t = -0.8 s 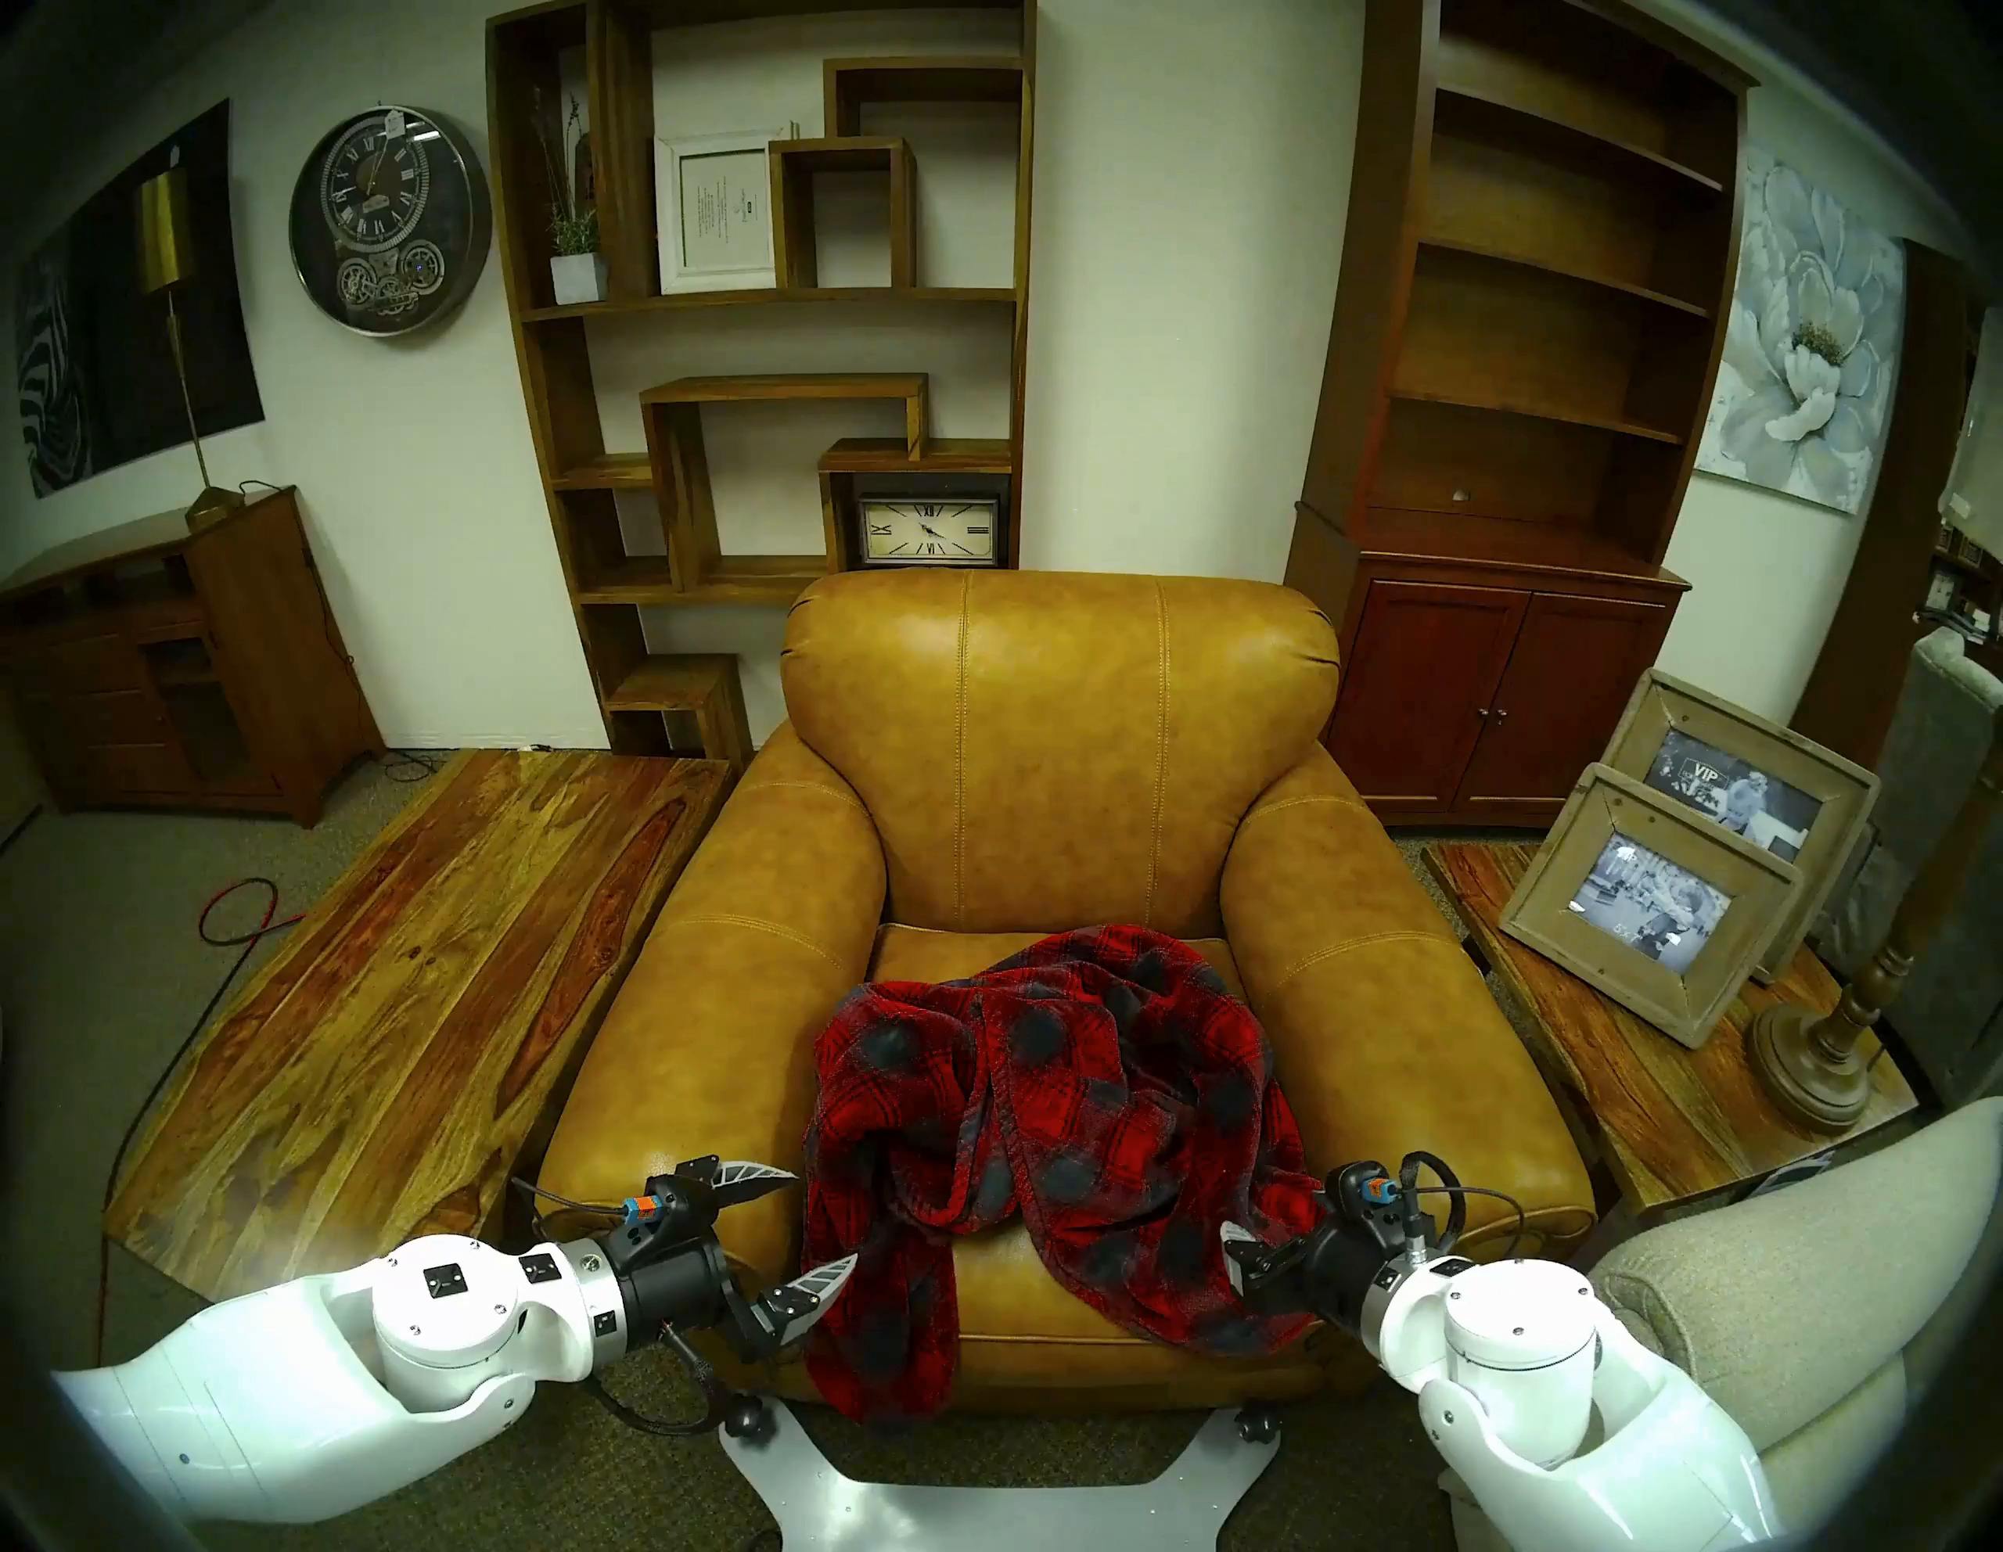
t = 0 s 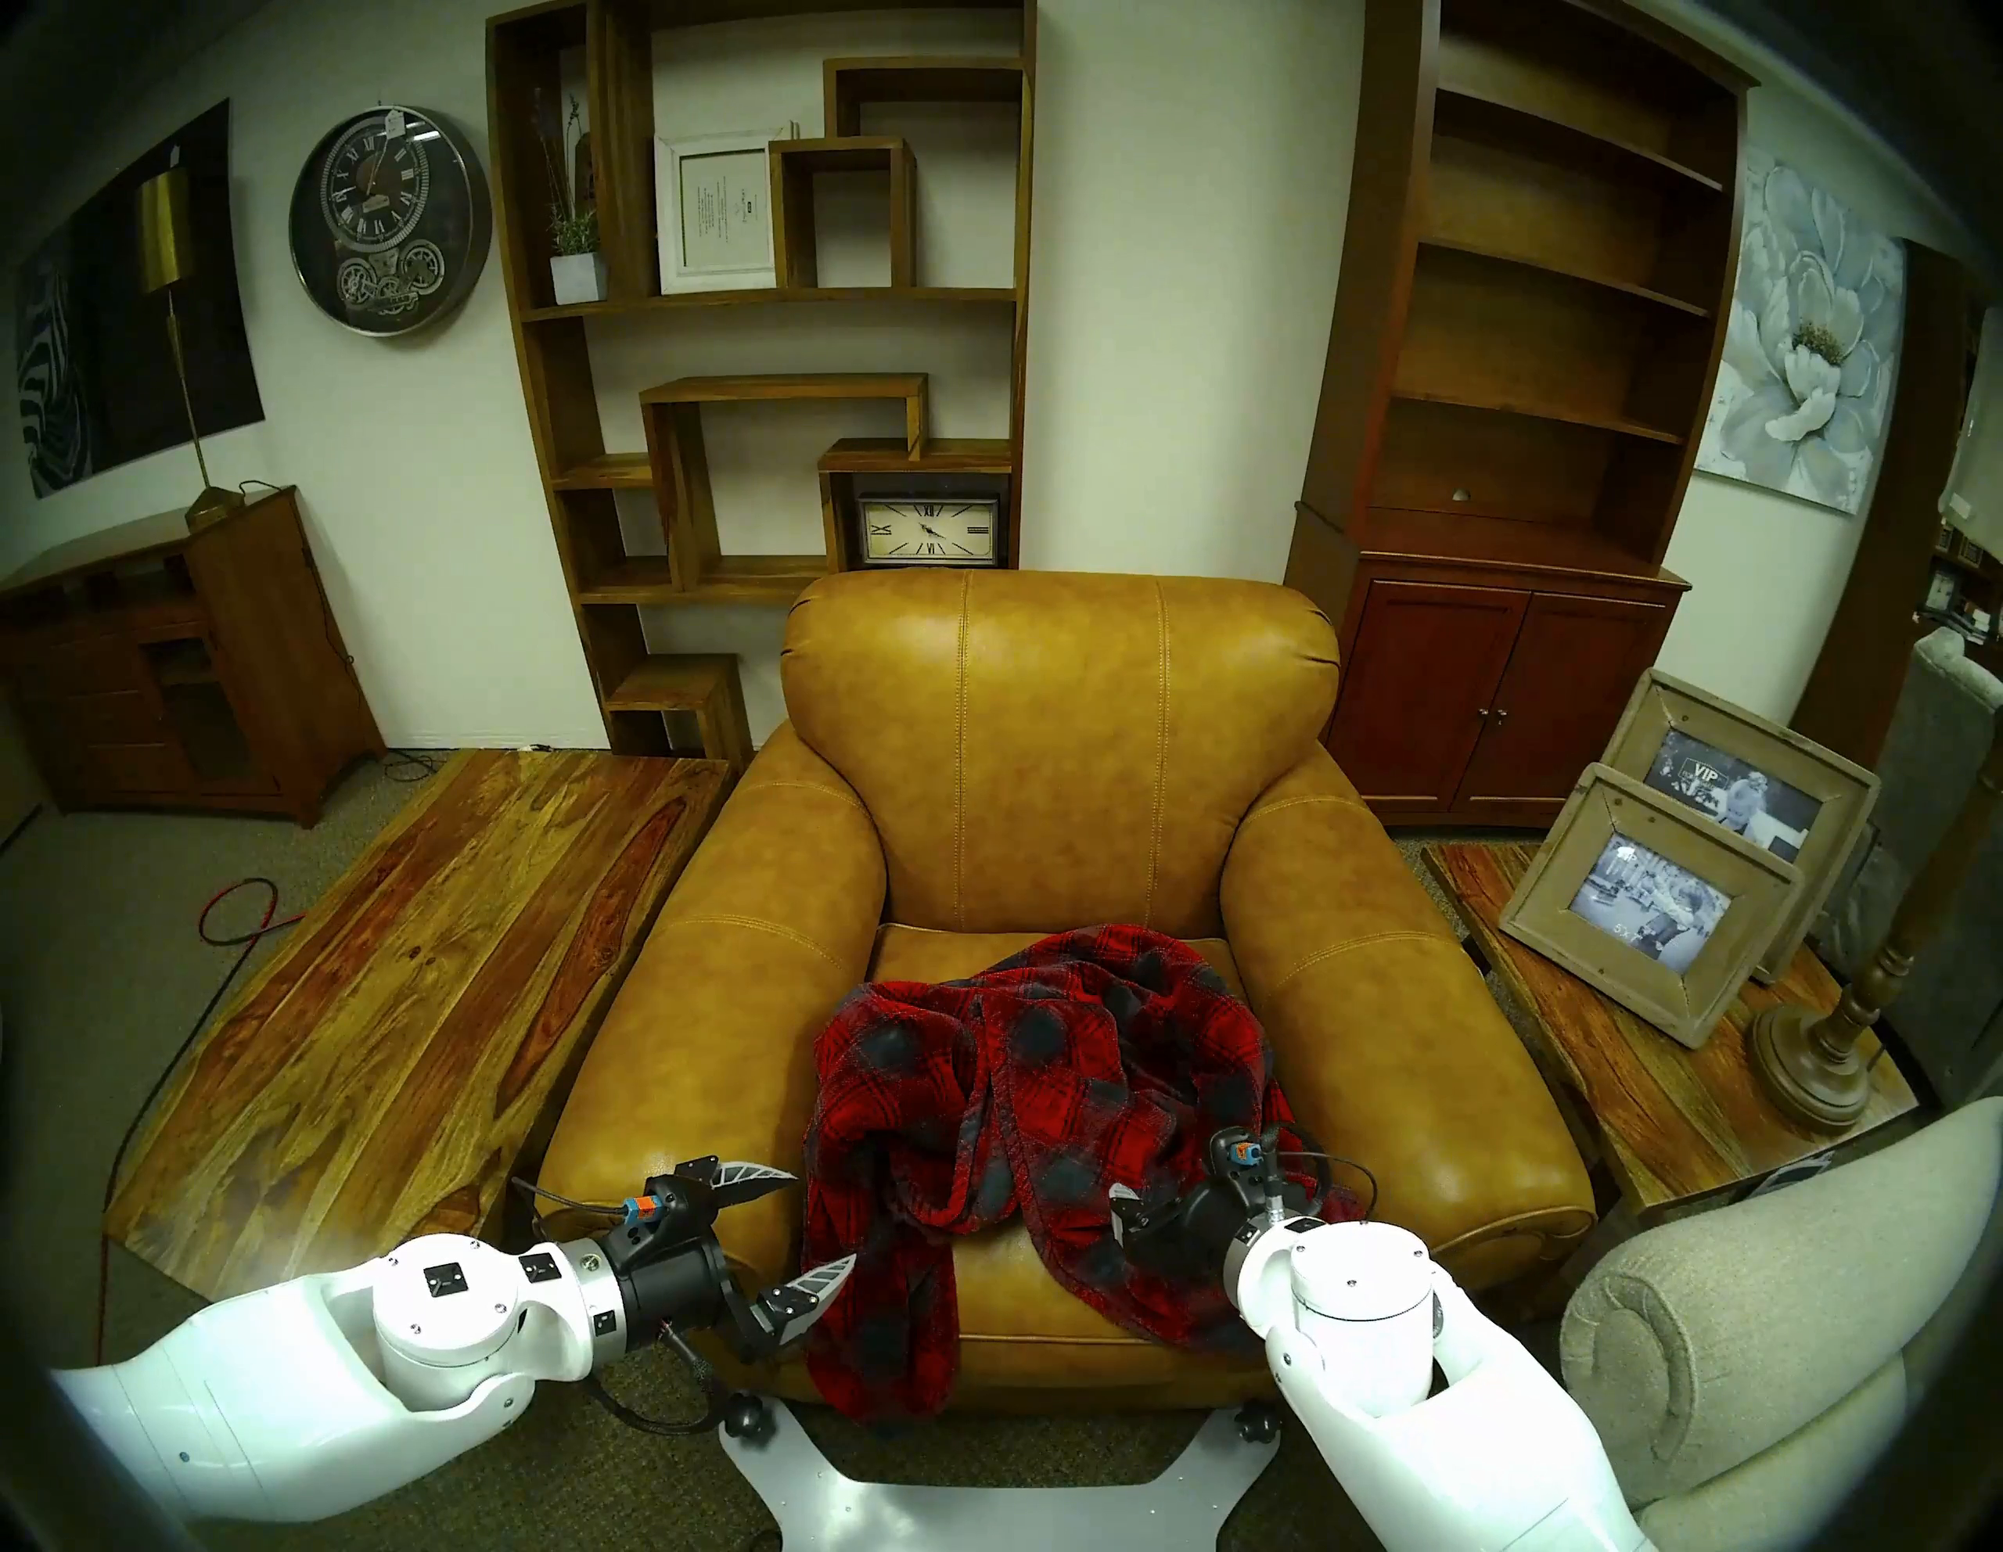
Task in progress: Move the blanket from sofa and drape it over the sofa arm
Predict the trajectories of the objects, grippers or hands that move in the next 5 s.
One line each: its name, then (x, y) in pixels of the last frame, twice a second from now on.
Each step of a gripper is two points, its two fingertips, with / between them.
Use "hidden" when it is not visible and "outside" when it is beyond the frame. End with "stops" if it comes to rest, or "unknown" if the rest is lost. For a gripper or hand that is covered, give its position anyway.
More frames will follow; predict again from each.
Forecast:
red and black plaid blanket: (1055, 1136) (1055, 1136) (1055, 1136) (1055, 1136) (1055, 1136) (1055, 1136) (1056, 1132) (1072, 1095) (1155, 1022) (1266, 990) (1350, 993)
robot's right gripper: (1194, 1161)/(1113, 1183) (1153, 1136)/(1075, 1158) (1134, 1086)/(1060, 1110) (1096, 1083)/(1027, 1114) (1057, 1096)/(995, 1139) (1050, 1127)/(997, 1181) (1073, 1041)/(1068, 1047) (1190, 909)/(1185, 913) (1351, 844)/(1346, 848) (1518, 817)/(1513, 819) (1655, 857)/(1650, 859)

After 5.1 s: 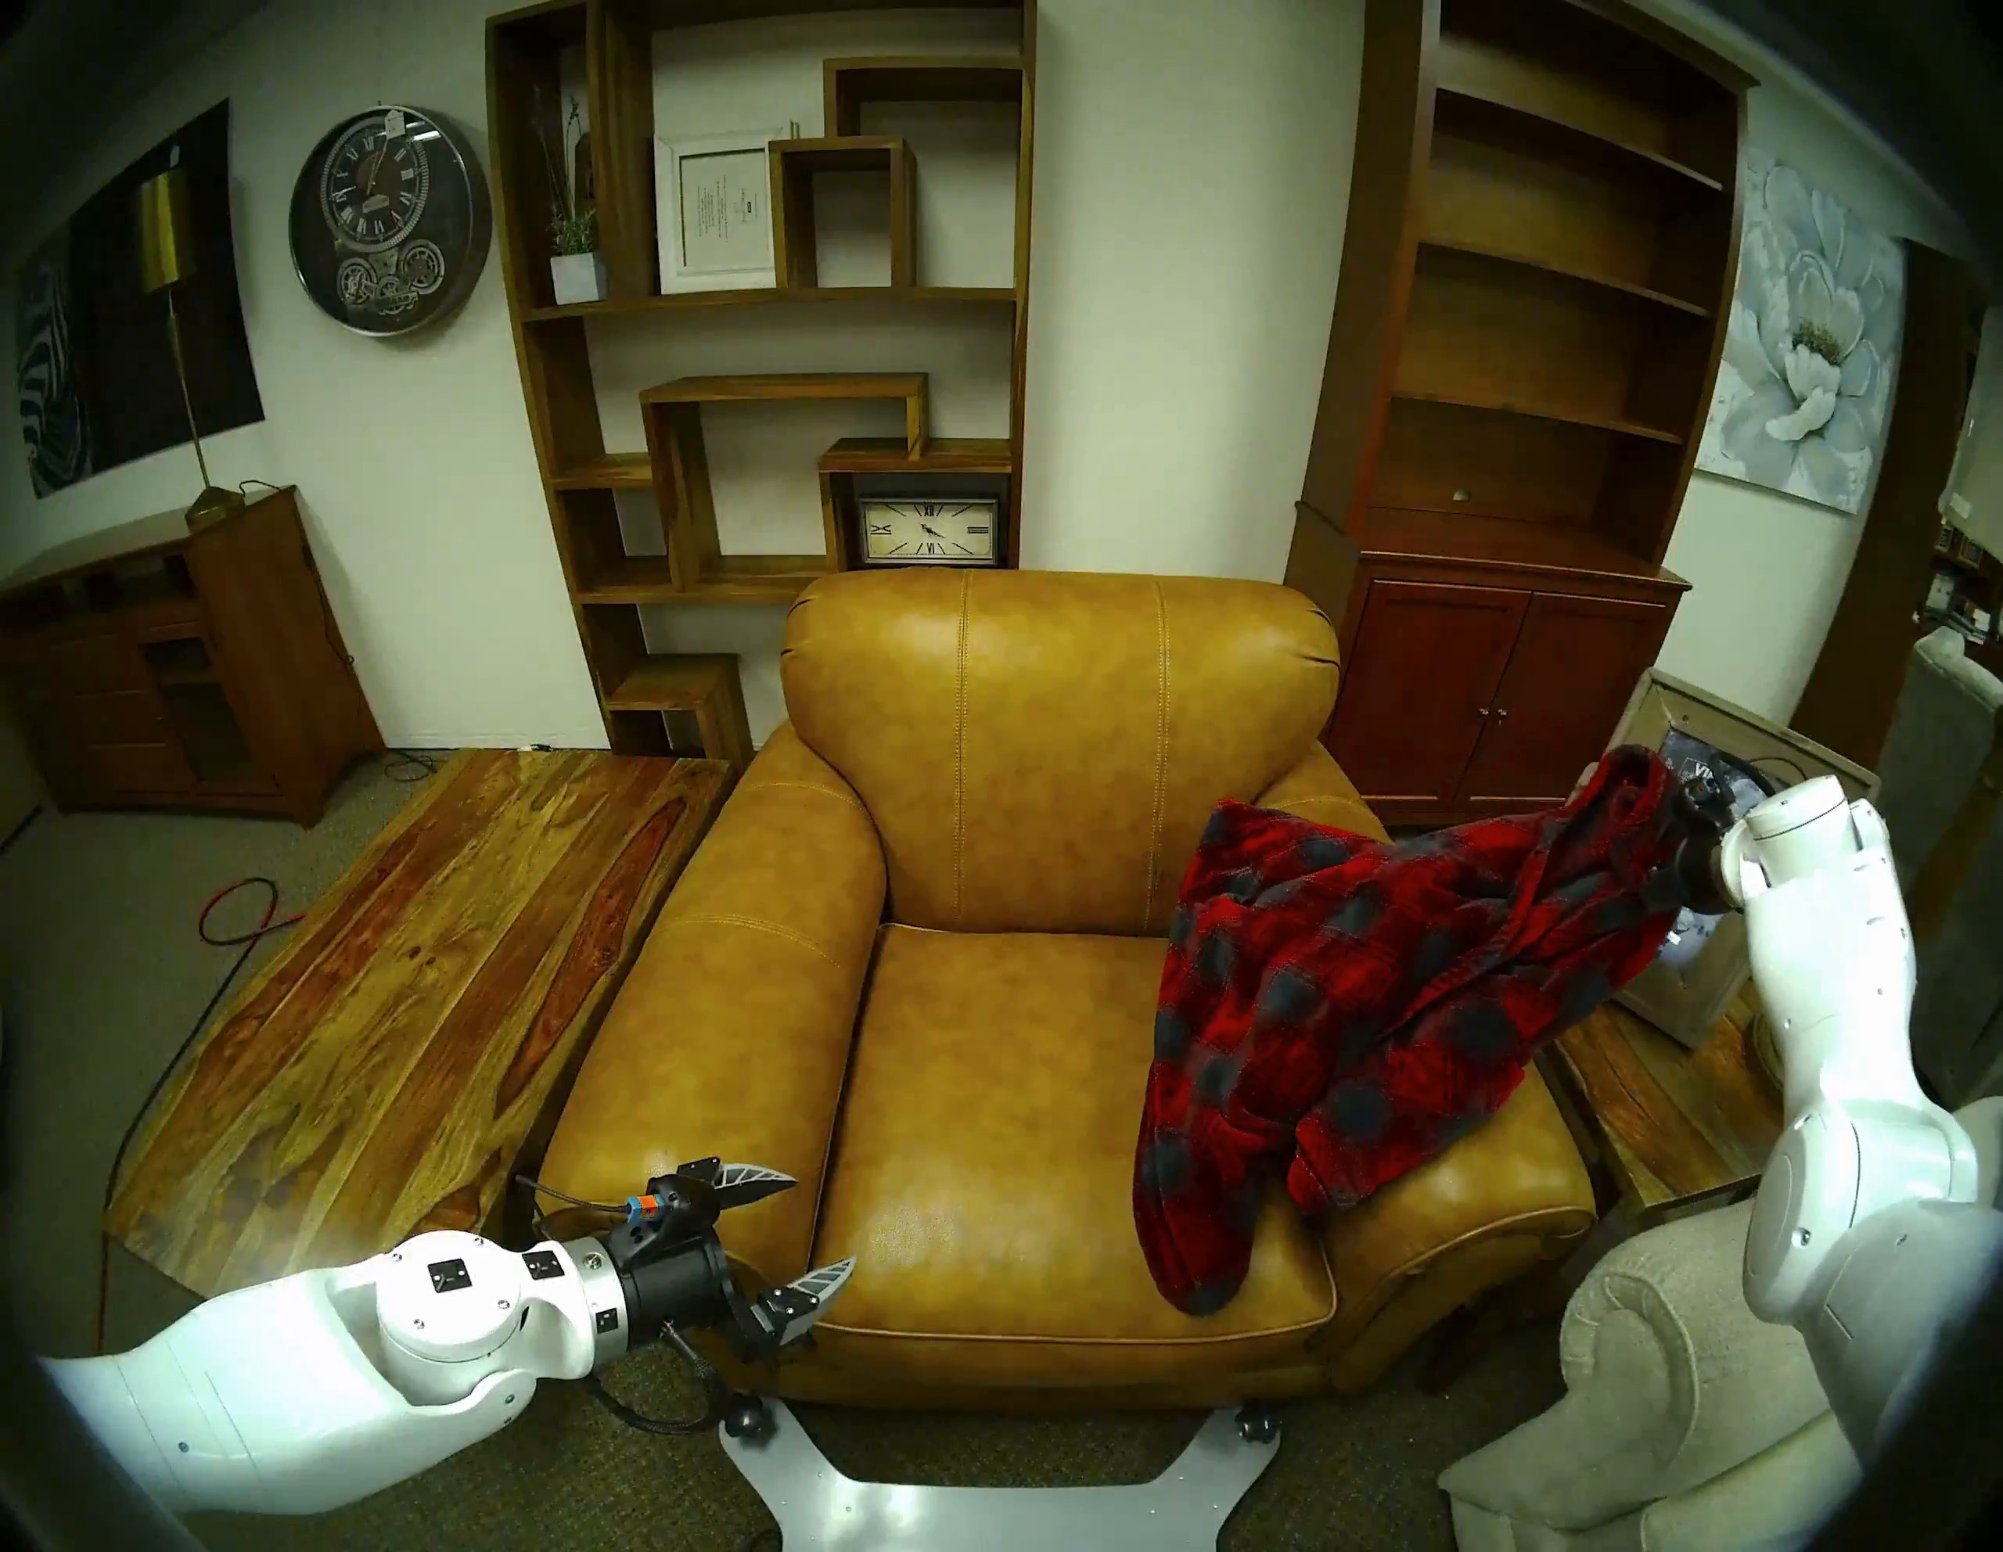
red and black plaid blanket: (1365, 995) (1396, 1024) (1407, 1059) (1403, 1067) (1400, 1080) stops
robot's right gripper: (1669, 883)/(1664, 885) (1735, 972)/(1731, 975) (1742, 1063)/(1740, 1067) (1712, 987)/(1681, 1047) (1720, 877)/(1698, 947) (1550, 840)/(1530, 910) (1314, 939)/(1302, 1009) (1129, 1005)/(1114, 1078) (1010, 1038)/(979, 1108) (1085, 1097)/(1036, 1149) (1092, 1092)/(1030, 1130)

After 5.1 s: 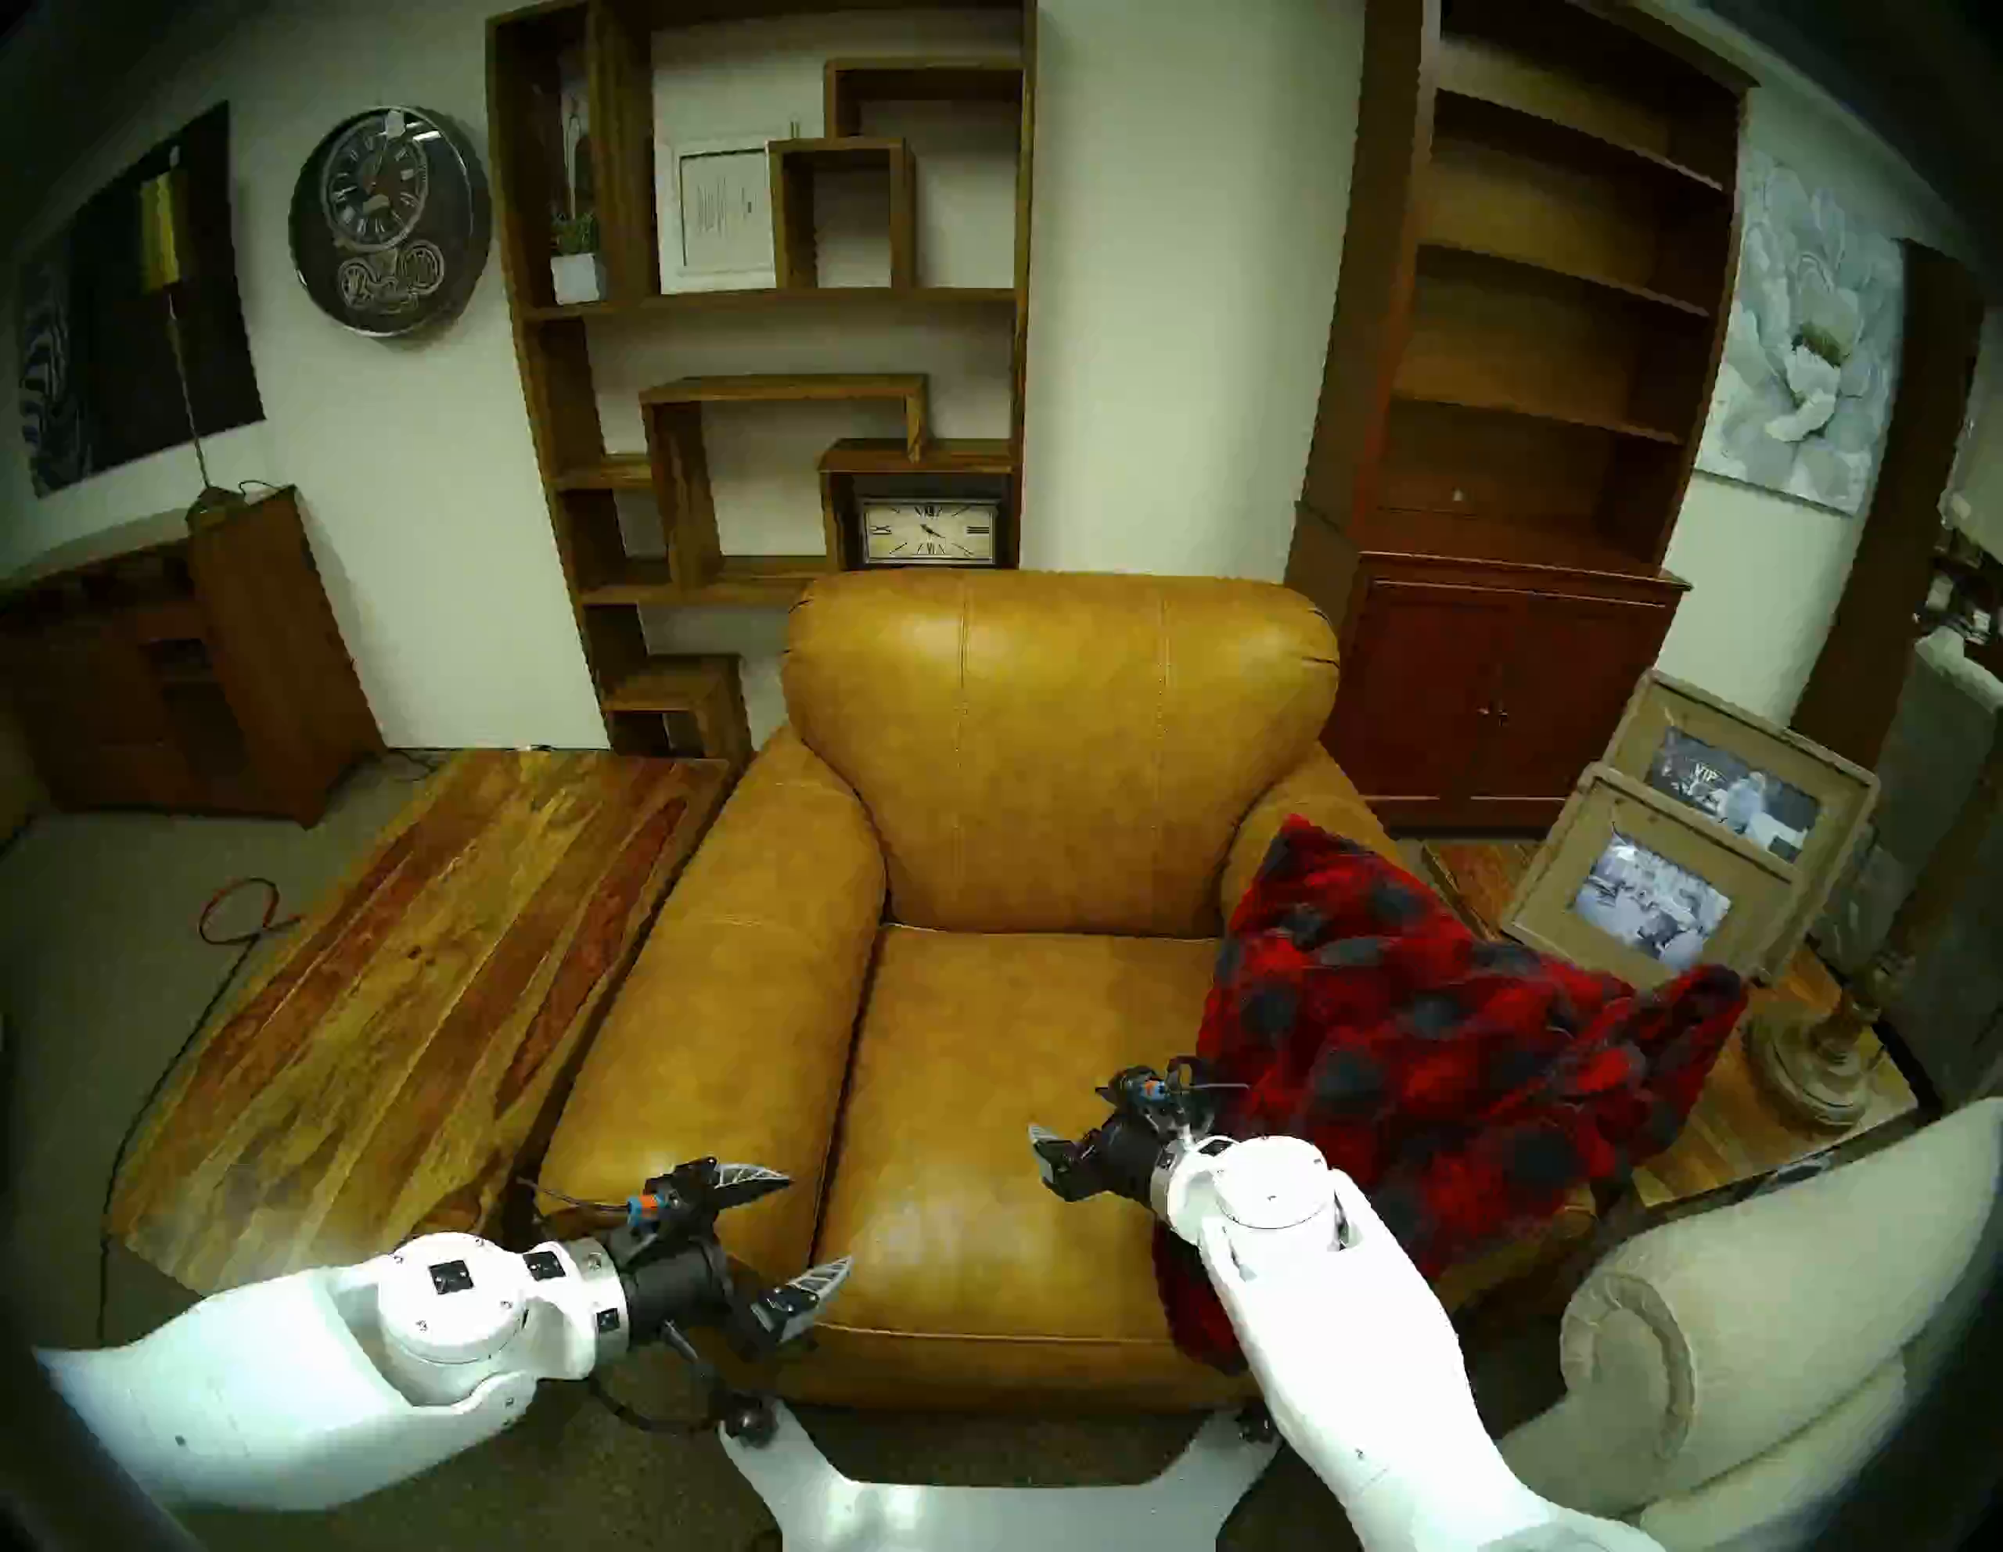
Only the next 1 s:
robot's right gripper: (1096, 1088)/(1031, 1123) (1157, 1040)/(1084, 1063) (1253, 1002)/(1171, 1011)

